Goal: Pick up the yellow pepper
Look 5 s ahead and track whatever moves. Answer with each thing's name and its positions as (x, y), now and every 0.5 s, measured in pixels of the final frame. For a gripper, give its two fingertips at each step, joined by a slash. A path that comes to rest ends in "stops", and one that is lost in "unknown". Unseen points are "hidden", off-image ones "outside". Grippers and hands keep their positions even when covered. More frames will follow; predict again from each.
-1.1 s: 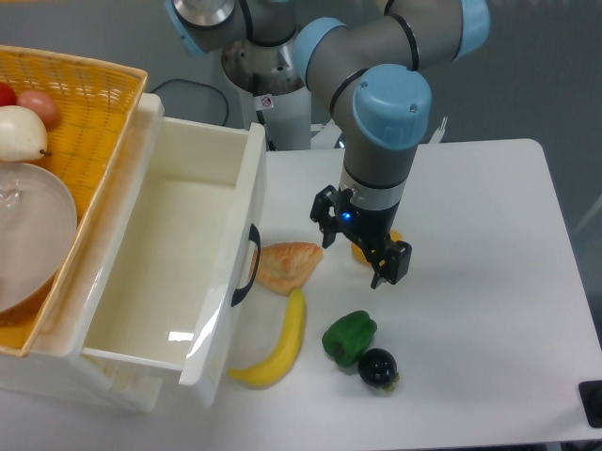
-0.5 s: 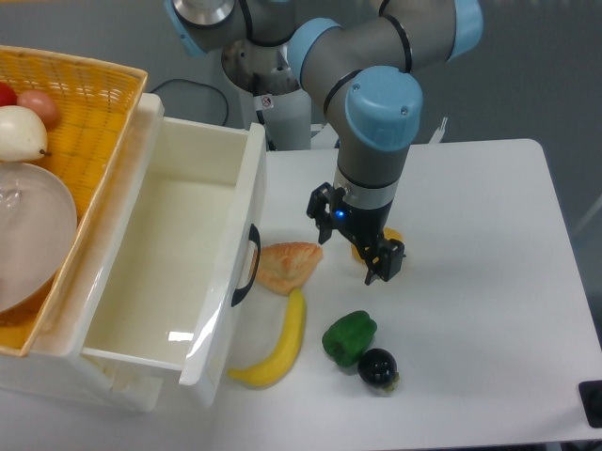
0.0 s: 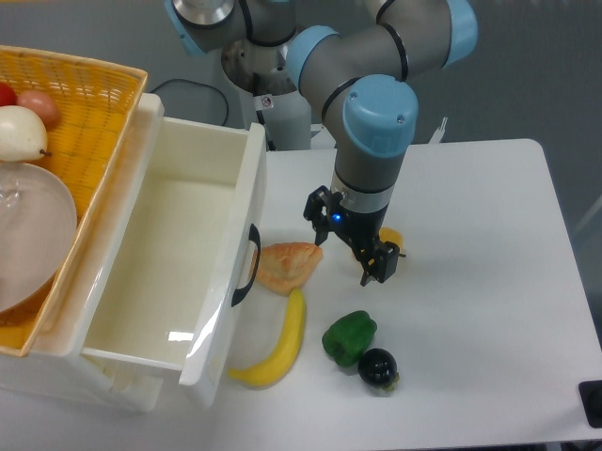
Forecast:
gripper: (367, 282)/(322, 246) (363, 288)/(319, 252) (361, 290)/(321, 252) (367, 296)/(347, 249) (376, 282)/(370, 235) (377, 279)/(378, 233) (386, 271)/(389, 226) (383, 273)/(388, 229) (381, 274)/(388, 230) (378, 273)/(385, 229) (377, 270)/(383, 235)

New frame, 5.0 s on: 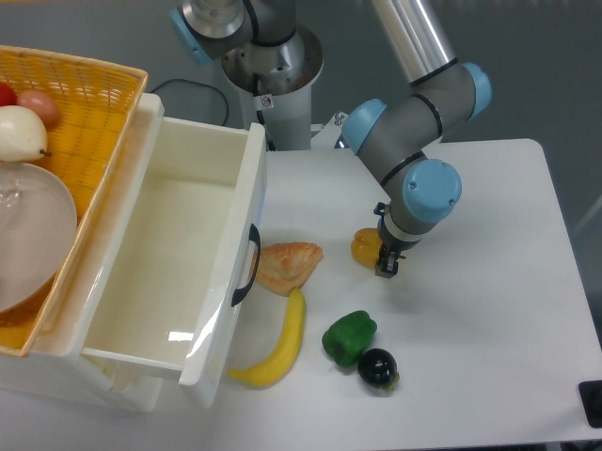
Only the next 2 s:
yellow bell pepper: (376, 248) (384, 254) (379, 271) (354, 273) (330, 266)
gripper: (377, 270)/(383, 235) (386, 266)/(389, 247) (393, 288)/(390, 268) (370, 290)/(362, 270) (331, 271)/(321, 251)

